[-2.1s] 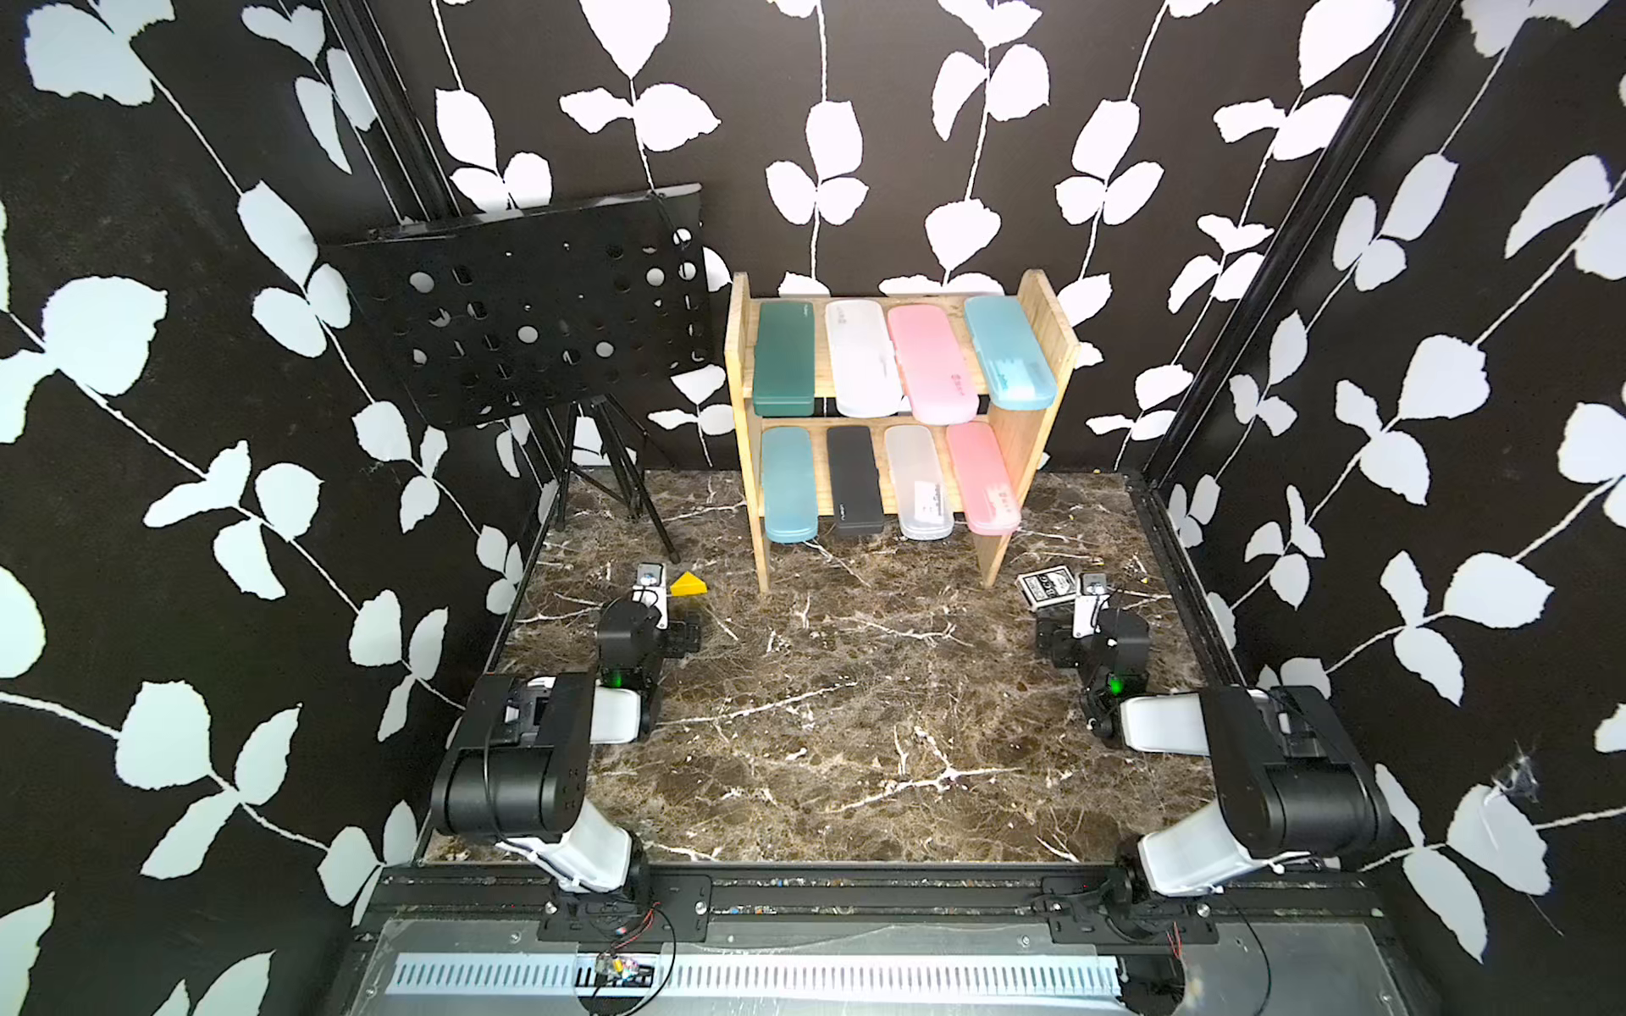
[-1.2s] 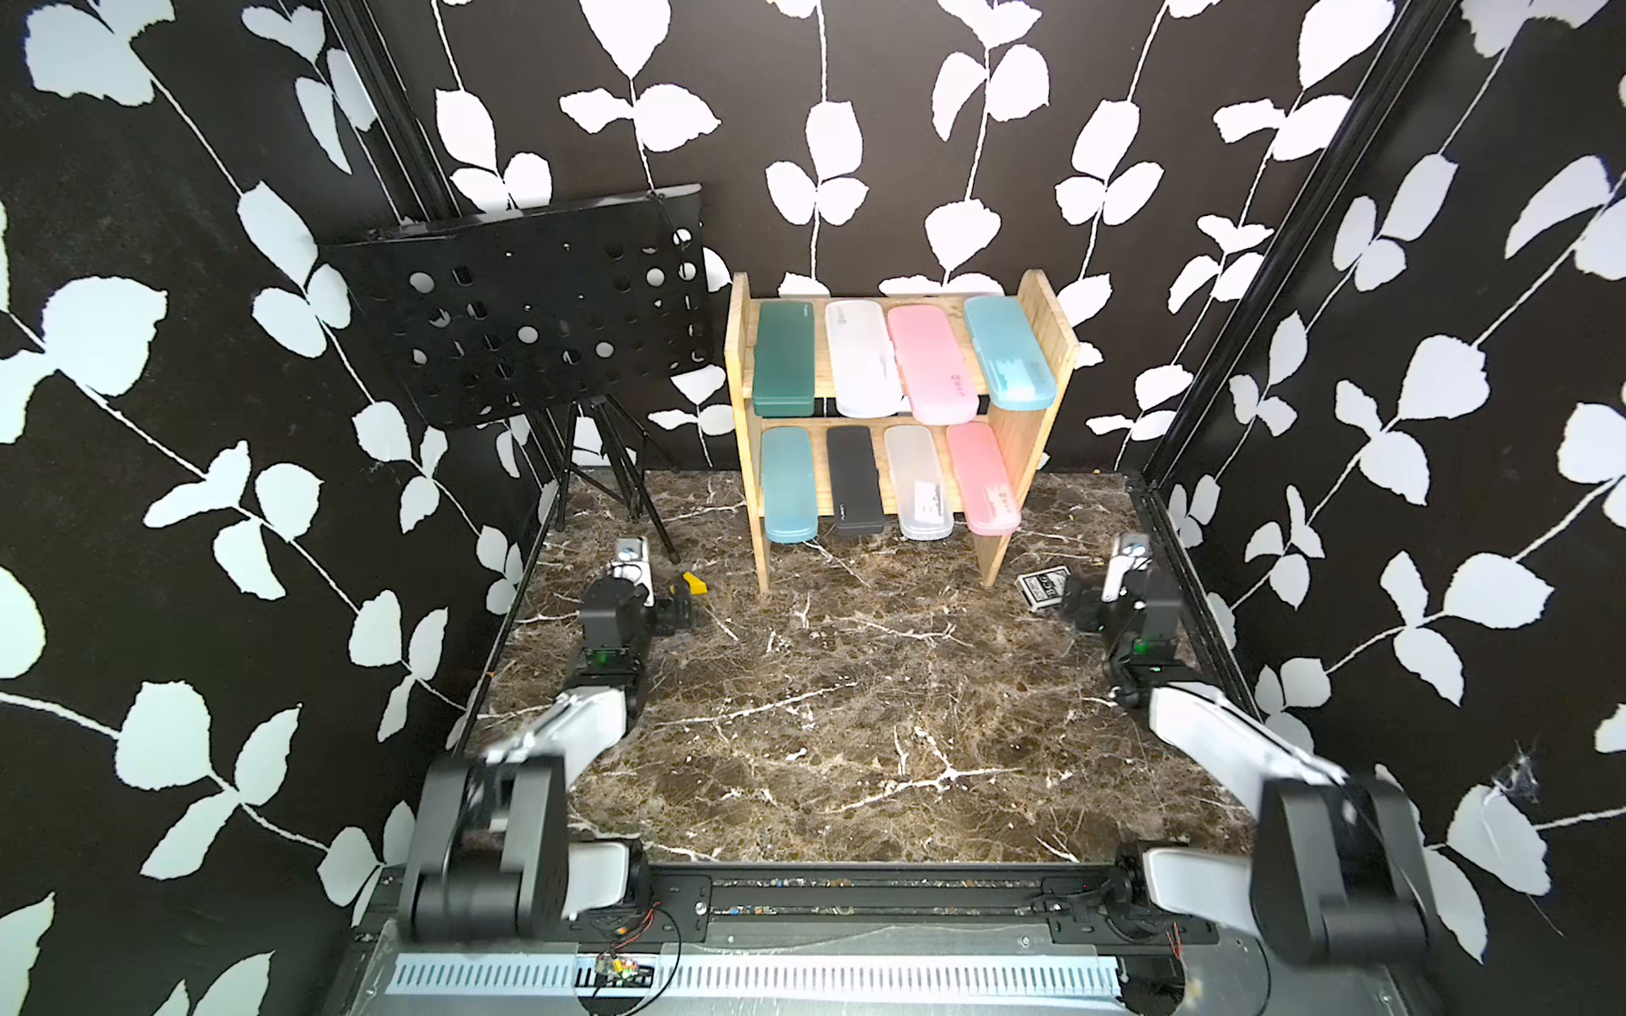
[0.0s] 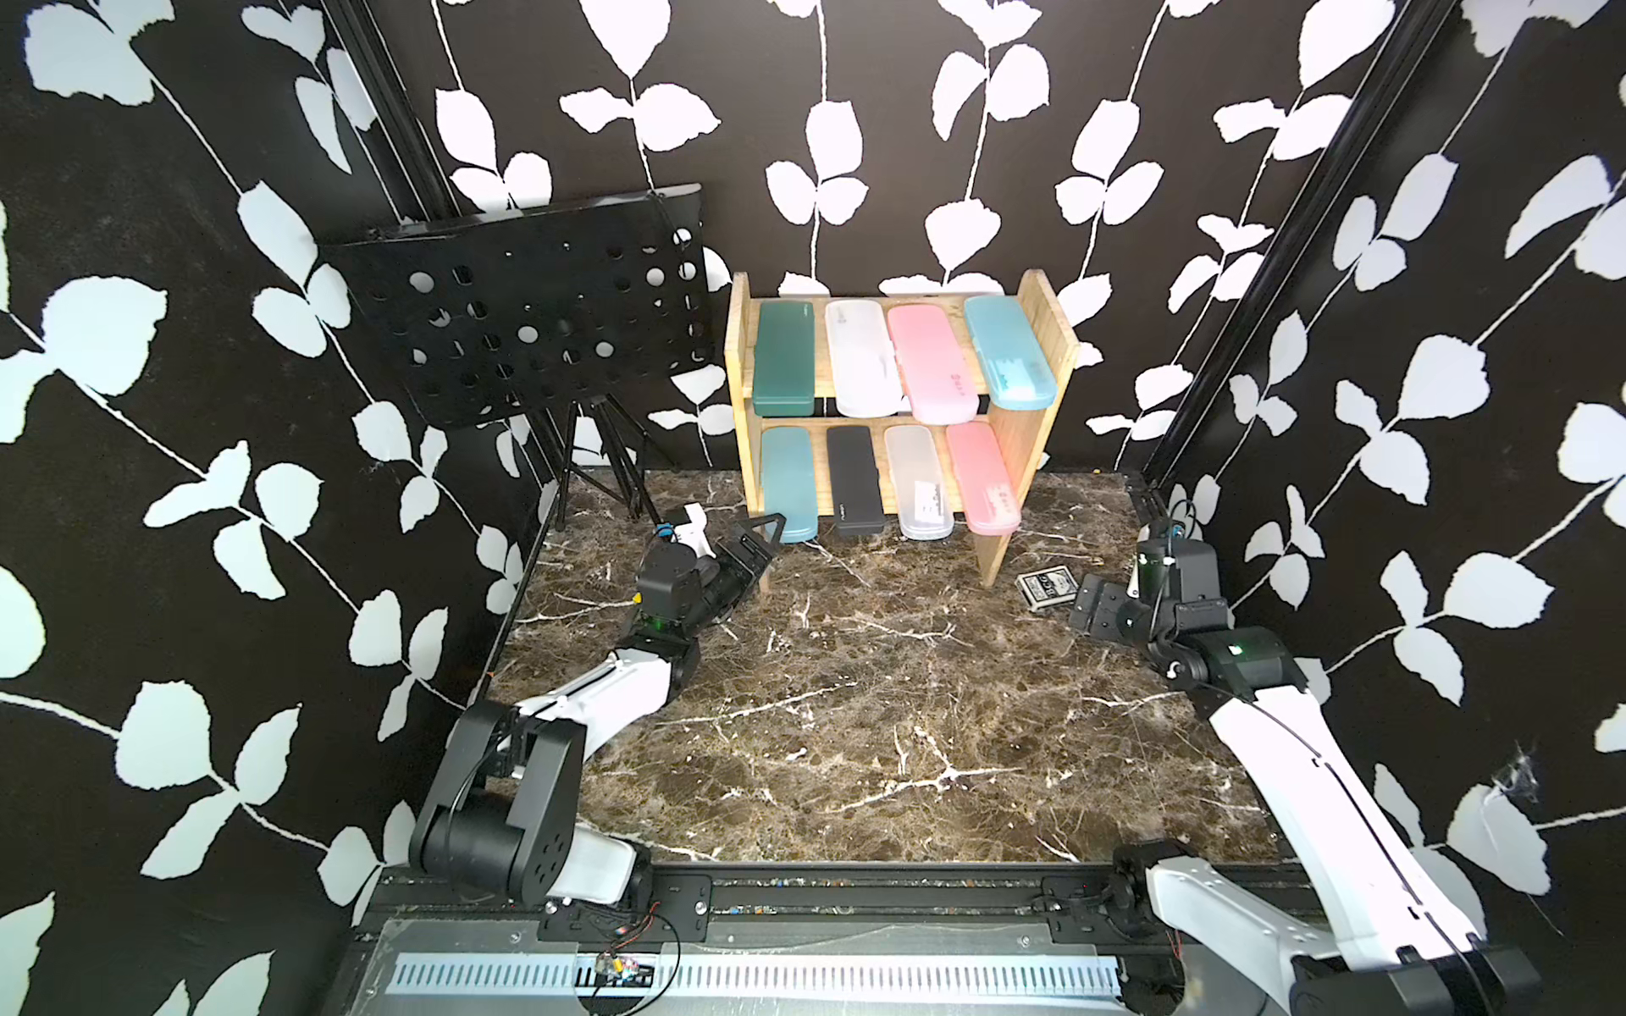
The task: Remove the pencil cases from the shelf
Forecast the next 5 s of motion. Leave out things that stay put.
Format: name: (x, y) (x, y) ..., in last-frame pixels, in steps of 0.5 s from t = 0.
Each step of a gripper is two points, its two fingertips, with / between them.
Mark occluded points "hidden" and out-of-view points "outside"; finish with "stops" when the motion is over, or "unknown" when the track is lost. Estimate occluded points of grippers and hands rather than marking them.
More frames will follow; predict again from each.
light blue pencil case: (788, 483) (788, 483) (789, 480) (778, 509) (749, 561) (744, 574) (737, 579) (737, 584) (809, 619) (939, 676) (1028, 696)
robot's left gripper: (766, 551)/(784, 519) (780, 535)/(789, 515) (789, 517)/(791, 513) (773, 553)/(777, 550) (733, 635)/(738, 637) (730, 644)/(736, 647) (728, 648)/(734, 650) (727, 655)/(733, 657) (706, 647)/(747, 662) (696, 640)/(743, 645) (700, 641)/(746, 645)
robot's right gripper: (1079, 592)/(1150, 611) (1075, 590)/(1140, 607) (1079, 589)/(1143, 604) (1063, 593)/(1134, 604) (853, 631)/(913, 620) (730, 595)/(789, 584) (702, 586)/(766, 575) (704, 590)/(764, 581) (724, 599)/(775, 590) (925, 694)/(976, 681) (1002, 693)/(1054, 688)

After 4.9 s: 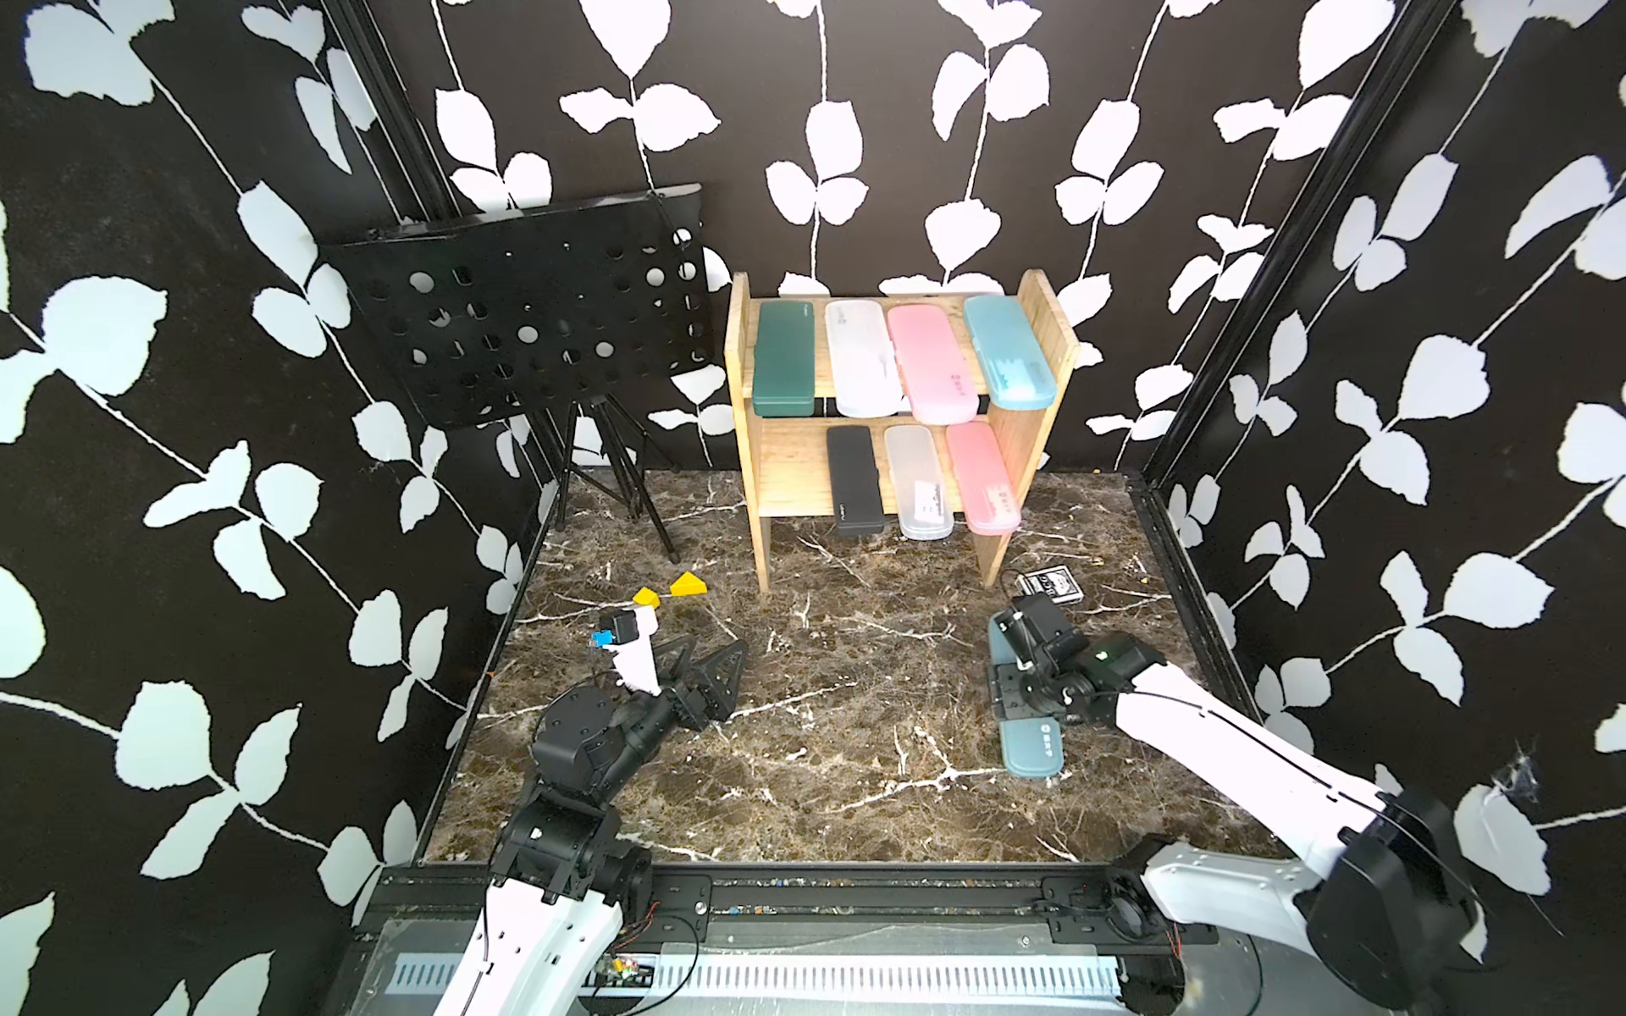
light blue pencil case: (1024, 696) (1043, 696) (1054, 700) stops
black pencil case: (854, 478) (854, 478) (854, 478) (854, 478) (854, 478) (854, 478) (854, 478) (856, 476) (854, 477) (821, 529) (790, 550)
robot's left gripper: (699, 640)/(746, 644) (701, 642)/(749, 646) (703, 641)/(751, 645) (711, 638)/(758, 640) (777, 590)/(809, 573) (819, 555)/(850, 529) (838, 540)/(863, 513) (850, 527)/(862, 512) (854, 521)/(859, 515) (809, 592)/(817, 591) (771, 615)/(781, 619)
robot's right gripper: (995, 695)/(1047, 690) (1017, 696)/(1065, 692) (1030, 701)/(1077, 695) (1026, 688)/(1087, 681) (1032, 624)/(1102, 630) (1020, 618)/(1090, 624) (1019, 606)/(1089, 612) (1017, 608)/(1086, 612) (1023, 597)/(1093, 601) (959, 593)/(1019, 594) (779, 588)/(842, 573)

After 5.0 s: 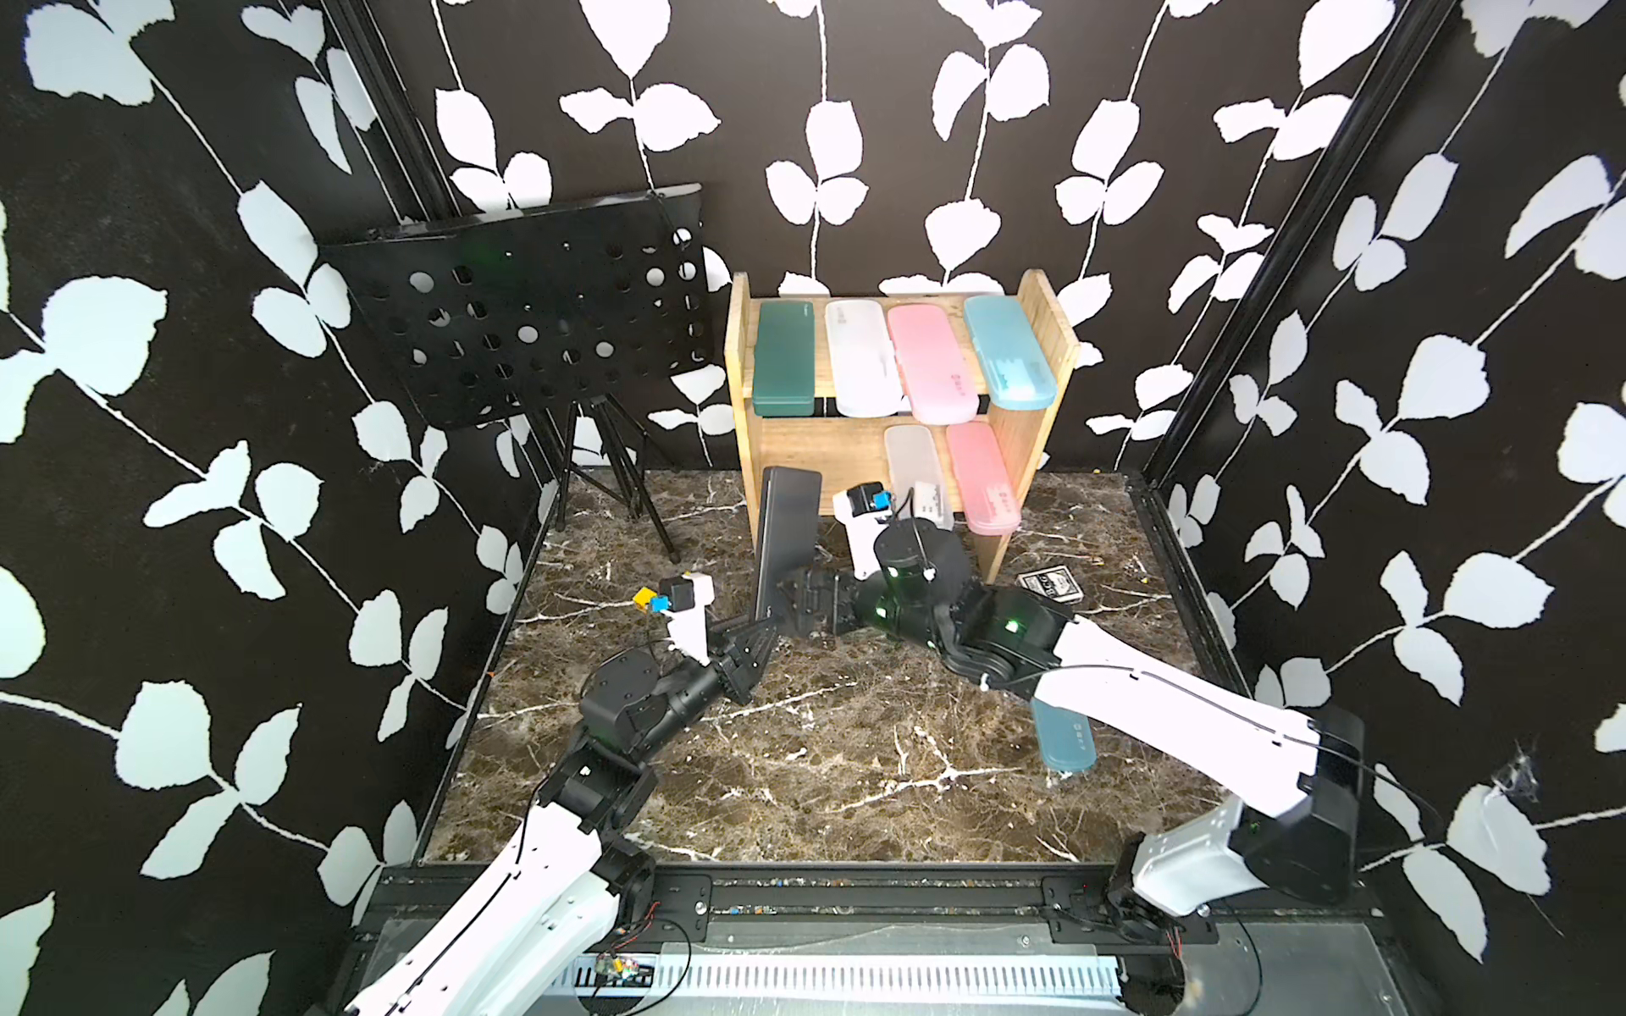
black pencil case: (788, 551) (782, 557) (777, 561) (807, 583) (889, 641) (984, 706) stops
robot's left gripper: (771, 617)/(780, 620) (768, 625)/(778, 628) (761, 627)/(772, 630) (757, 628)/(773, 633) (735, 613)/(783, 630) (737, 614)/(785, 630) (738, 616)/(786, 630) (743, 619)/(790, 633) (811, 589)/(847, 580) (874, 557)/(907, 539) (902, 524)/(927, 506)
robot's right gripper: (774, 583)/(836, 569) (740, 556)/(805, 546) (748, 556)/(810, 551) (747, 560)/(790, 557) (876, 644)/(921, 638) (961, 699)/(1007, 696) (970, 699)/(1015, 695) (962, 699)/(1023, 690) (992, 635)/(1060, 634) (1010, 629)/(1081, 633) (1024, 633)/(1095, 639)

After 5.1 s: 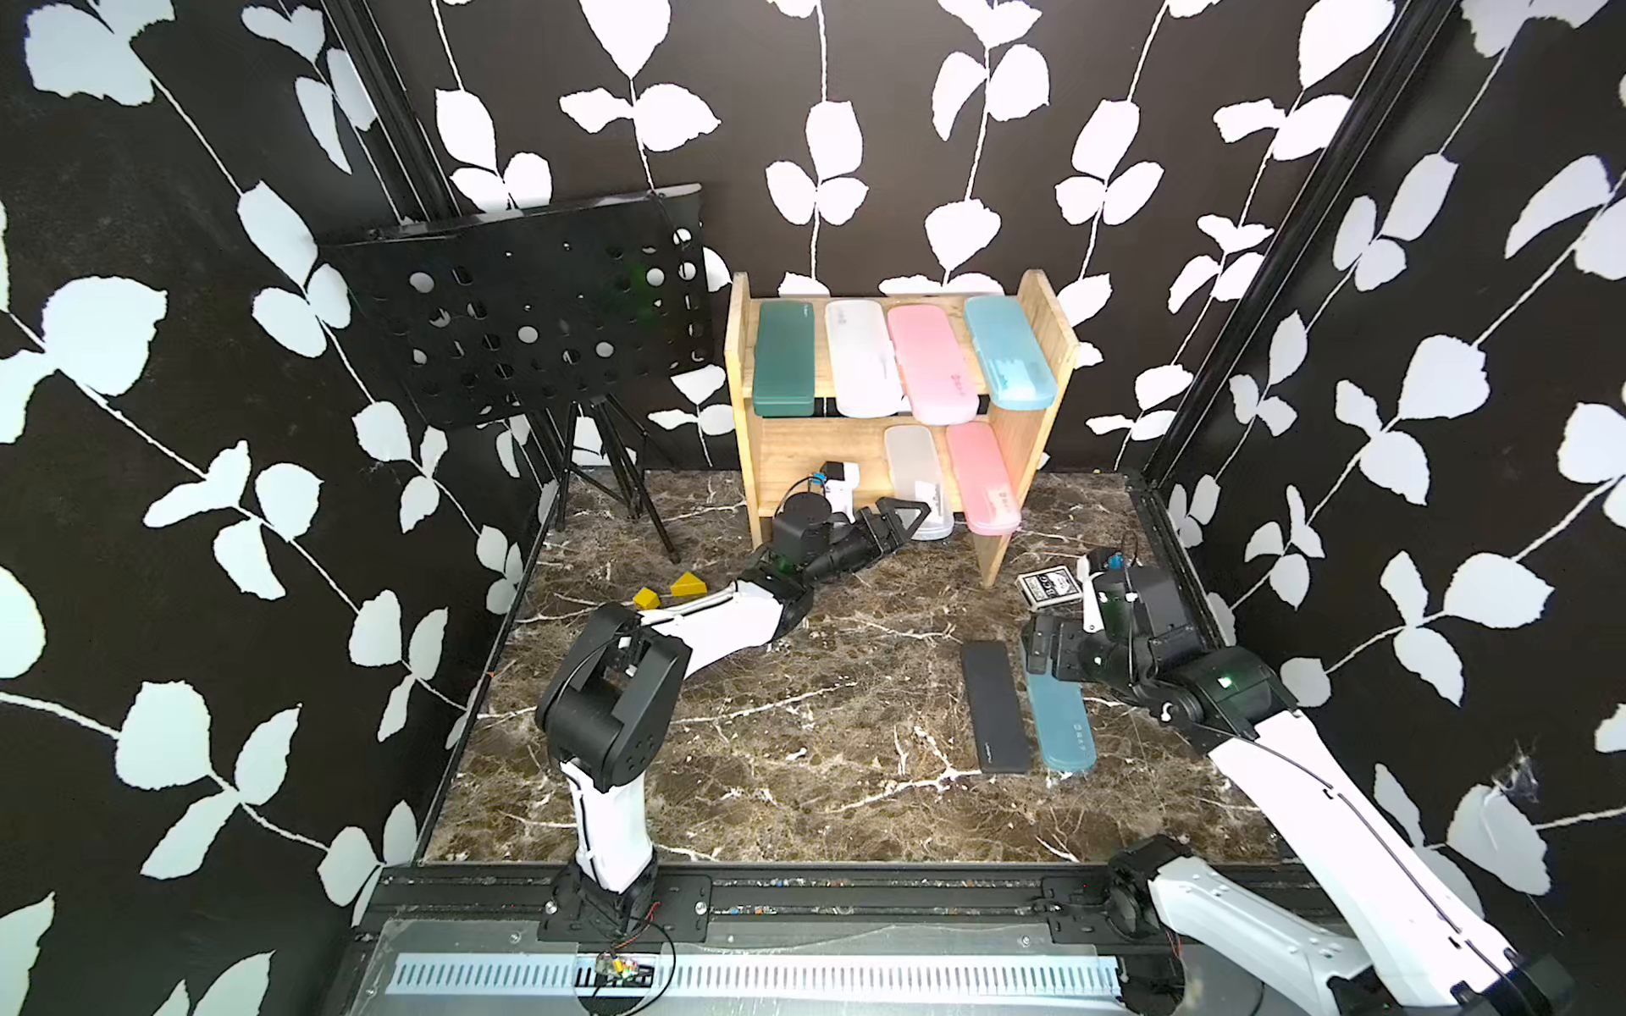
clear pencil case: (917, 480) (917, 480) (922, 480) (877, 536) (859, 538) (836, 549) (838, 551) (880, 598) (917, 654) (926, 704) (931, 713)
robot's left gripper: (906, 527)/(930, 509) (919, 528)/(929, 519) (922, 533)/(924, 531) (871, 603)/(875, 604) (847, 617)/(851, 620) (829, 630)/(834, 633) (828, 631)/(832, 635) (805, 621)/(842, 647) (763, 620)/(814, 641) stops
robot's right gripper: (1025, 633)/(1097, 639) (1026, 635)/(1098, 640) (1031, 635)/(1103, 641) (953, 615)/(1017, 611) (815, 571)/(884, 556) (812, 567)/(882, 553) (795, 570)/(860, 558) (820, 567)/(873, 559) (886, 684)/(937, 680) (900, 719)/(951, 714) (911, 712)/(964, 708)

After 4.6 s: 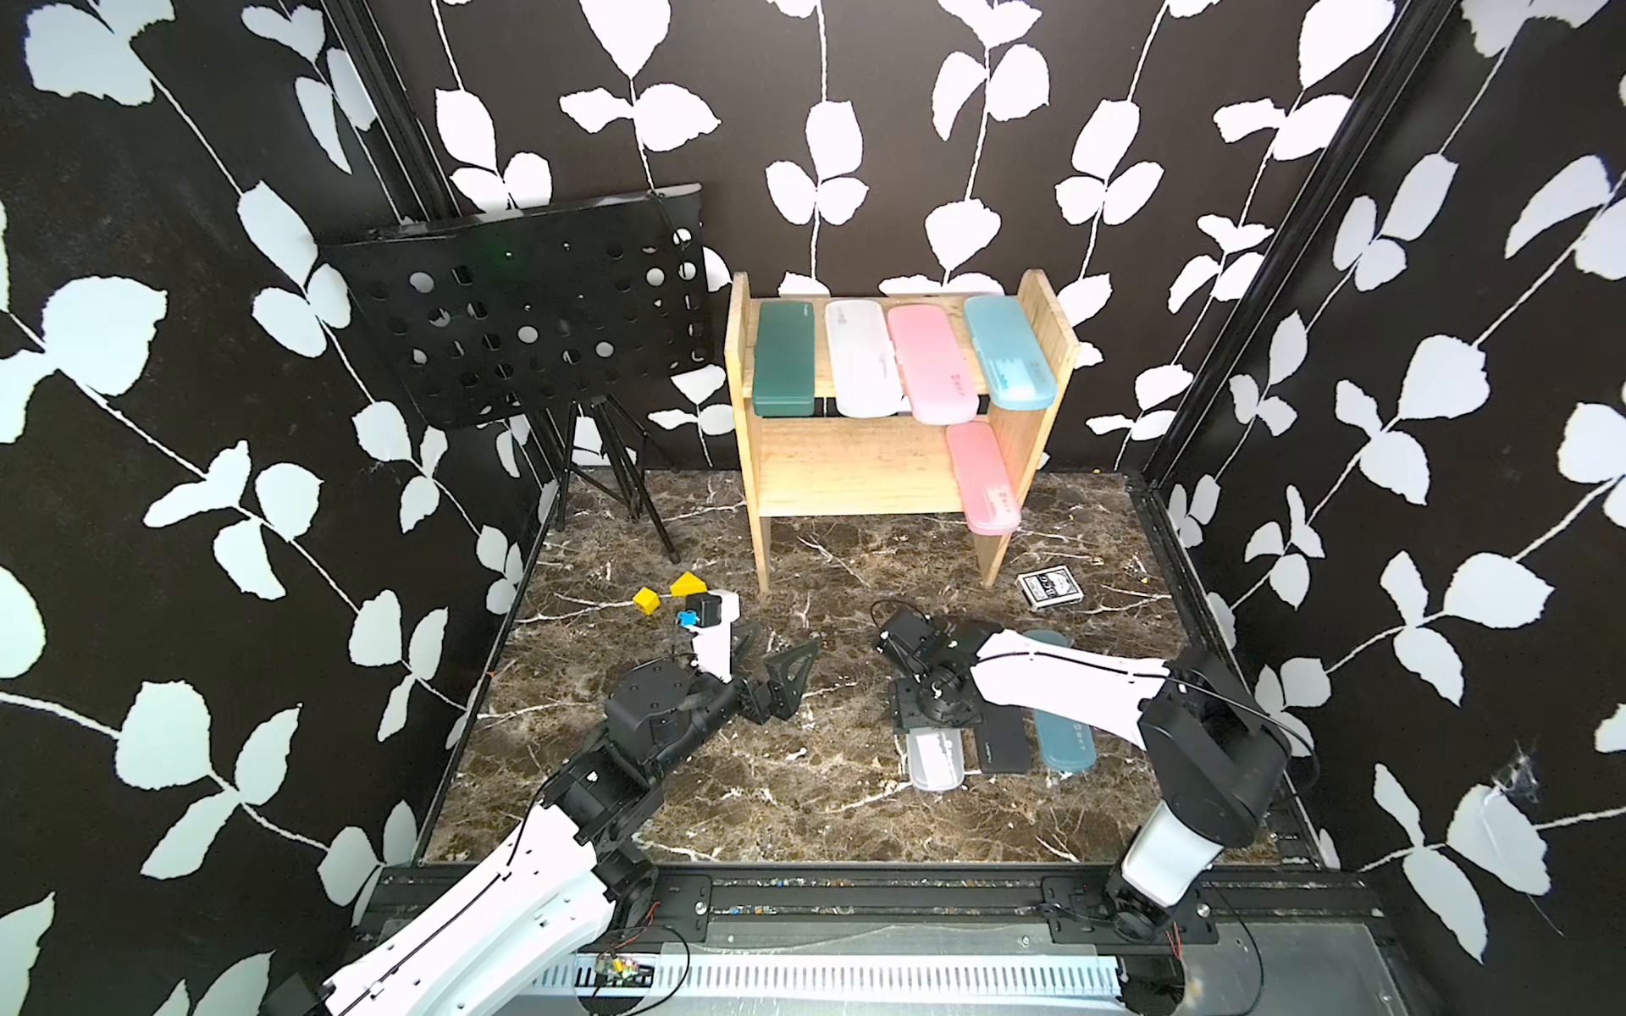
pink pencil case: (981, 475) (981, 475) (981, 475) (981, 475) (981, 475) (981, 475) (982, 469) (960, 488) (918, 528) (866, 568) (846, 579)
robot's left gripper: (763, 629)/(815, 648) (765, 632)/(818, 649) (788, 618)/(839, 634) (888, 559)/(928, 550) (957, 543)/(987, 524) (973, 515)/(996, 496) (982, 515)/(994, 505) (987, 513)/(991, 510) (906, 587)/(911, 587) (855, 634)/(861, 637) (839, 648)/(843, 651)
robot's right gripper: (904, 718)/(955, 714) (908, 713)/(965, 709) (912, 680)/(978, 677) (1030, 616)/(1101, 639) (1032, 616)/(1099, 643) (1029, 617)/(1095, 644) (1028, 618)/(1095, 644) (1029, 614)/(1095, 639) (962, 608)/(1022, 614) (841, 593)/(903, 587) (816, 587)/(880, 579)

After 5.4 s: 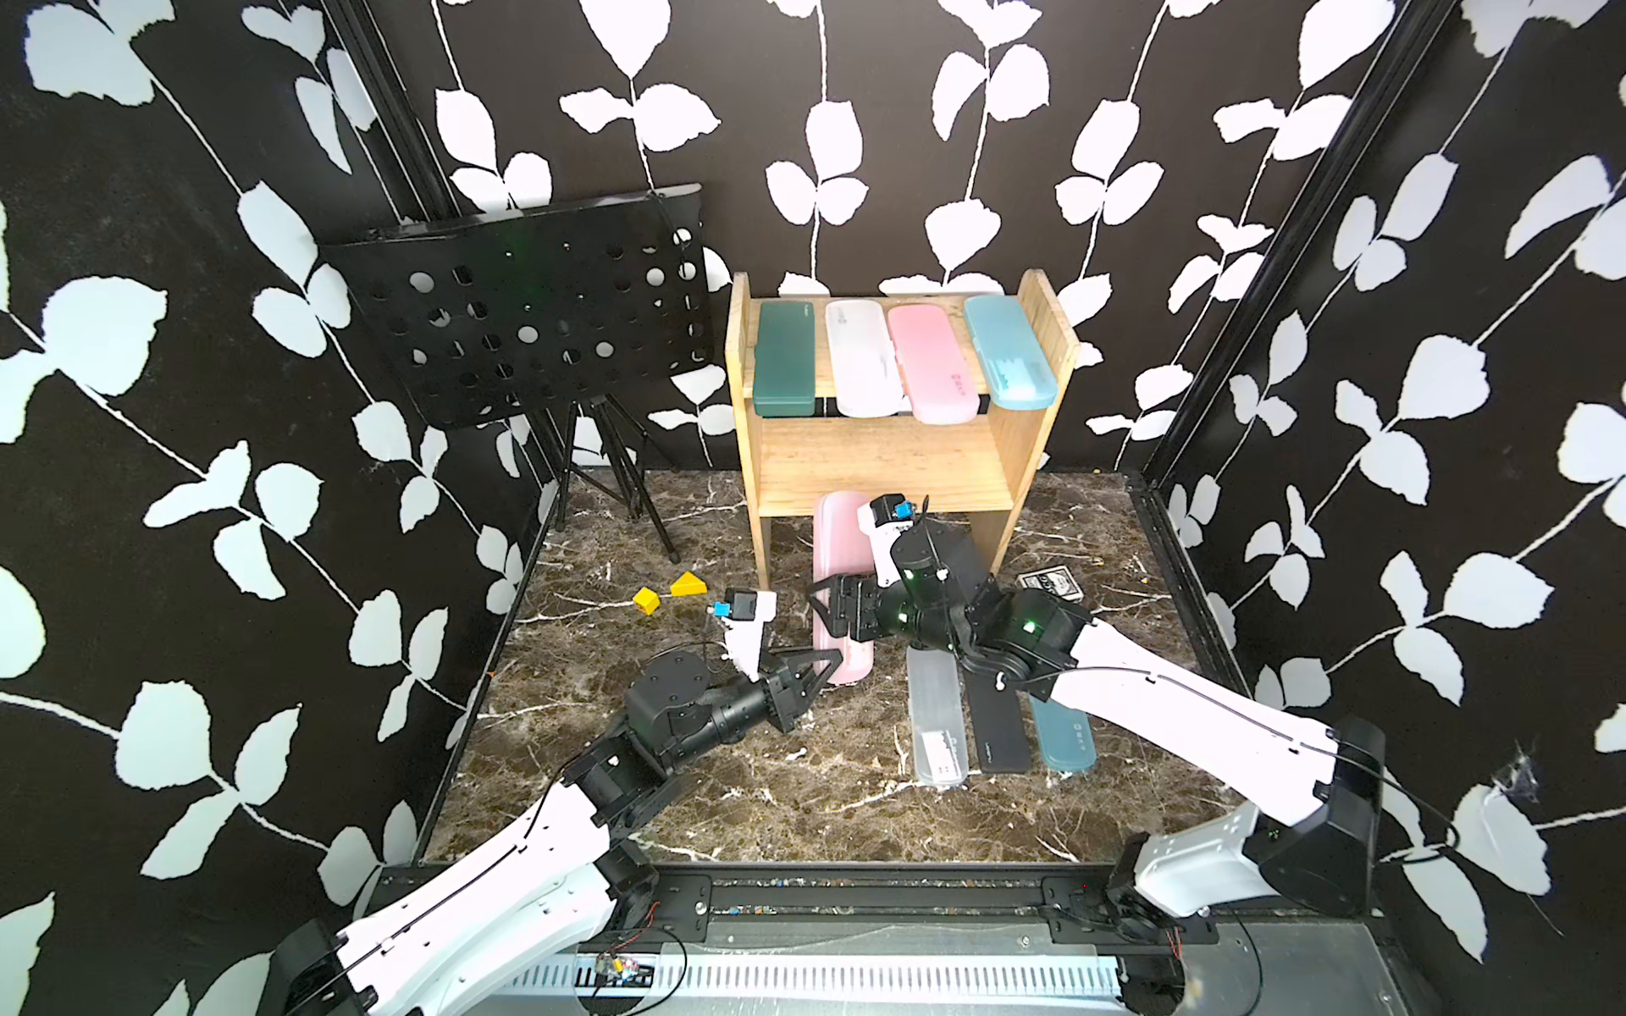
pink pencil case: (844, 587) (862, 633) (872, 680) (877, 709) stops
robot's left gripper: (834, 654)/(839, 656) (767, 646)/(814, 660) (742, 663)/(795, 669) (743, 667)/(795, 672) (742, 667)/(795, 673) (772, 568)/(820, 563) (775, 427)/(801, 399) (772, 418)/(793, 385) (770, 402)/(784, 378) (773, 397)/(780, 385) (773, 421)/(779, 417)
robot's right gripper: (810, 591)/(858, 584) (835, 623)/(886, 618) (840, 693)/(889, 691) (847, 707)/(896, 707) (846, 704)/(907, 703) (852, 644)/(919, 642) (883, 635)/(949, 637) (895, 623)/(961, 627) stops

